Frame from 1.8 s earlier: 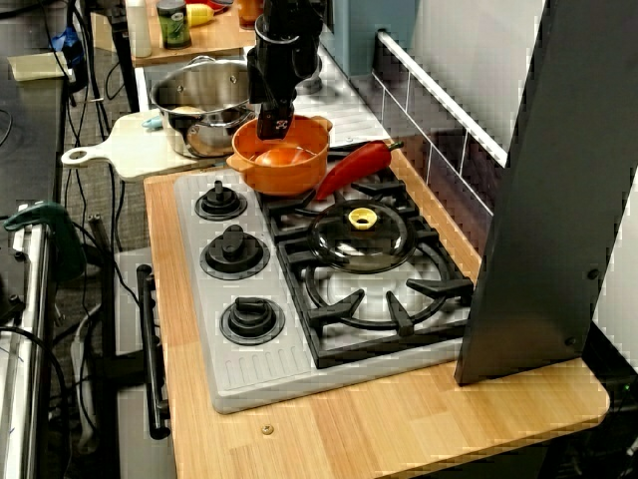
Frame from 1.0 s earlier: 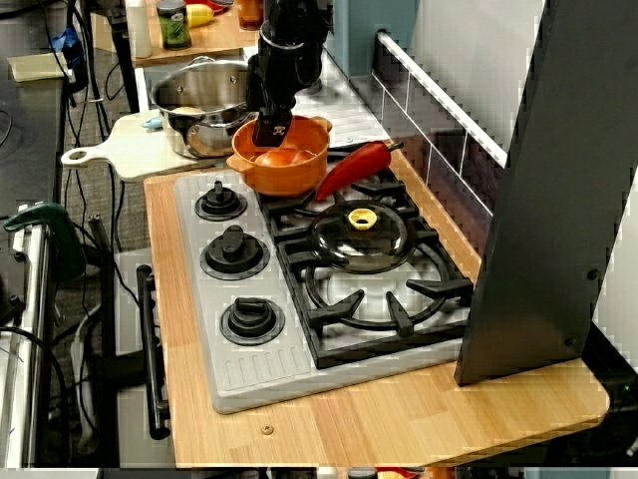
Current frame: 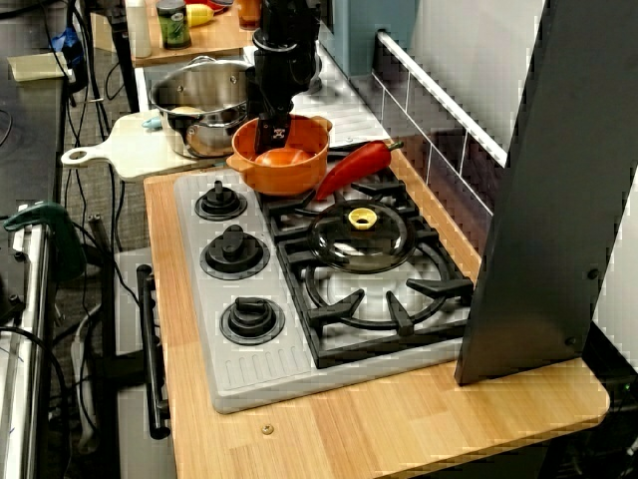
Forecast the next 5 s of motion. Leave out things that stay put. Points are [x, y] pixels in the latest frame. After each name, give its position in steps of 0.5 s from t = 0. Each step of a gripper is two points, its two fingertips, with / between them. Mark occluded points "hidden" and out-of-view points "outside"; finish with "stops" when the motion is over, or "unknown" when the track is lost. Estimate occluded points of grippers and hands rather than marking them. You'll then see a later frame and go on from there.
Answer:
orange pot: [280, 155] [278, 154] [273, 154] [272, 143] [287, 146] [303, 143] [329, 109] [338, 90] [327, 89] [317, 87] [311, 79]
toy salmon sushi: [282, 162] [280, 162] [273, 162] [271, 154] [287, 161] [304, 162] [334, 130] [345, 113] [338, 110] [332, 107] [327, 98]
black robot gripper: [268, 152]/[257, 119] [268, 149]/[262, 131] [268, 144]/[264, 137] [266, 128]/[262, 121] [281, 129]/[277, 122] [297, 125]/[293, 118] [321, 94]/[316, 88] [332, 80]/[325, 75] [321, 83]/[314, 79] [311, 86]/[302, 83] [307, 80]/[298, 77]

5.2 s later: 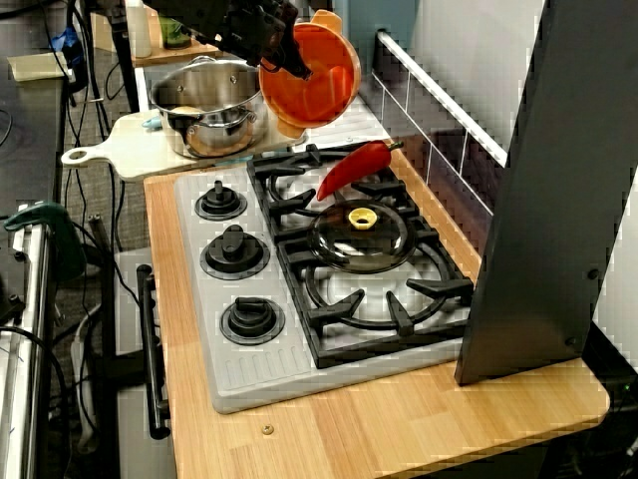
orange pot: [309, 75] [309, 80] [303, 94] [313, 84] [321, 85] [319, 93] [318, 101] [317, 99] [323, 77] stops
toy salmon sushi: [325, 94] [325, 98] [315, 112] [323, 102] [323, 110] [319, 115] [316, 121] [314, 119] [321, 98] [319, 91] [319, 98]
black robot gripper: [306, 77]/[297, 73] [305, 84]/[296, 79] [297, 100]/[289, 94] [308, 91]/[299, 85] [315, 95]/[306, 88] [313, 104]/[304, 97] [311, 113]/[302, 105] [310, 112]/[301, 104] [316, 88]/[307, 81] stops

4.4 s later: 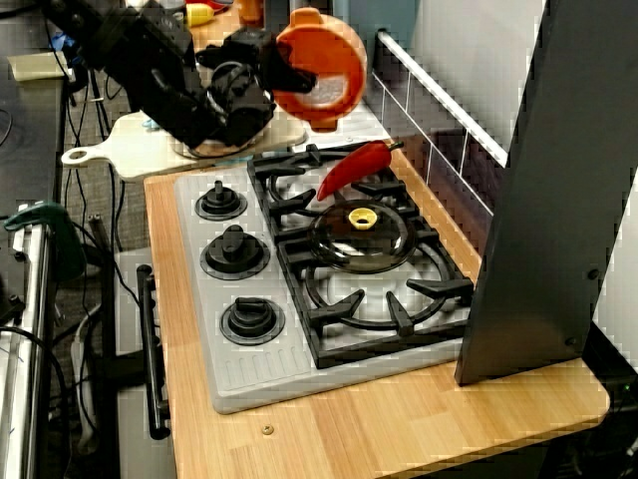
orange pot: [320, 68] [322, 72] [324, 76] [325, 80] [327, 78] [324, 80] [322, 82] [320, 82] [322, 76] [324, 70] [325, 65]
toy salmon sushi: [319, 90] [319, 97] [319, 104] [319, 109] [322, 108] [318, 110] [315, 112] [312, 113] [314, 106] [316, 100] [318, 95]
black robot gripper: [312, 83]/[303, 76] [315, 85]/[306, 78] [317, 88]/[308, 81] [319, 89]/[310, 82] [321, 87]/[312, 80] [317, 91]/[308, 84] [313, 95]/[304, 88] [311, 96]/[302, 89] [313, 88]/[304, 81] [315, 81]/[306, 74] [316, 76]/[307, 69]

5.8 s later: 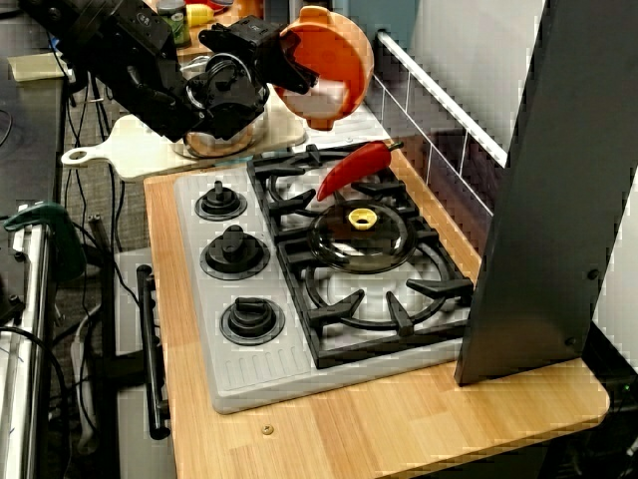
orange pot: [325, 67] [325, 61] [324, 55] [323, 58] [328, 59] [339, 54] [344, 49] [338, 49] [335, 55] [333, 66] [331, 77]
toy salmon sushi: [315, 98] [315, 92] [315, 88] [313, 91] [317, 90] [329, 84] [335, 78] [330, 80] [326, 88] [323, 98] [321, 108]
black robot gripper: [312, 82]/[304, 74] [311, 77]/[303, 69] [310, 73]/[302, 65] [310, 76]/[302, 68] [314, 75]/[306, 67] [327, 66]/[318, 58] [333, 59]/[324, 52] [327, 62]/[318, 54] [321, 72]/[314, 64] [319, 84]/[312, 75] [317, 94]/[309, 85]

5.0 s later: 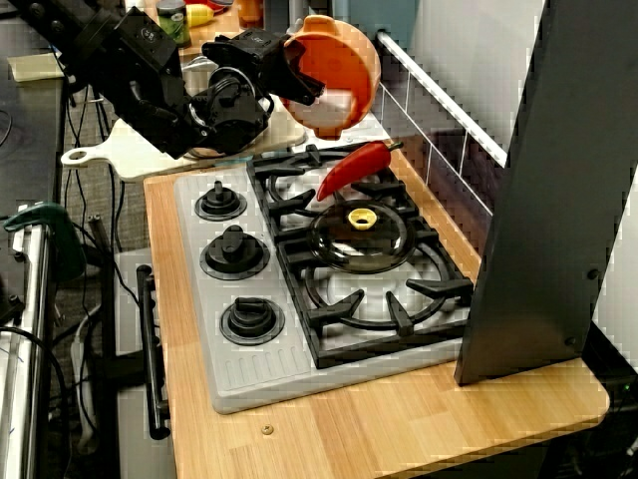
orange pot: [331, 77] [330, 67] [331, 54] [333, 41] [330, 32] [312, 44] [297, 53] [302, 58] [321, 58] [339, 48] [341, 40]
toy salmon sushi: [321, 108] [320, 99] [323, 85] [325, 72] [322, 62] [305, 77] [273, 193] [260, 262] [261, 275] stops
black robot gripper: [317, 94]/[309, 85] [316, 84]/[308, 76] [318, 68]/[310, 59] [319, 51]/[311, 43] [317, 42]/[309, 34] [297, 61]/[289, 53] [282, 74]/[274, 65] [287, 78]/[279, 69] [308, 70]/[300, 62] [333, 50]/[324, 44] [338, 35]/[329, 31]

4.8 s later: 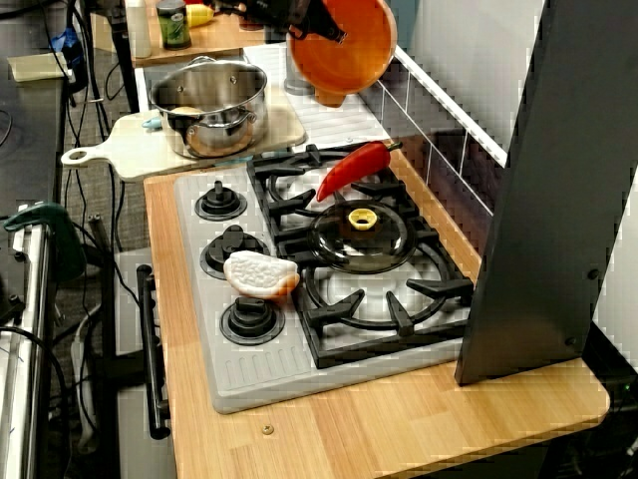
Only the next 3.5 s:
orange pot: [343, 41] [339, 35] [339, 32] [341, 32] [344, 30] [338, 27] [331, 34] [325, 42]
black robot gripper: [339, 38]/[330, 33] [335, 28]/[326, 24] [331, 21]/[324, 17] [331, 18]/[326, 13] [332, 14]/[328, 8] [326, 13]/[323, 7] [320, 20]/[317, 14] [315, 28]/[312, 21]

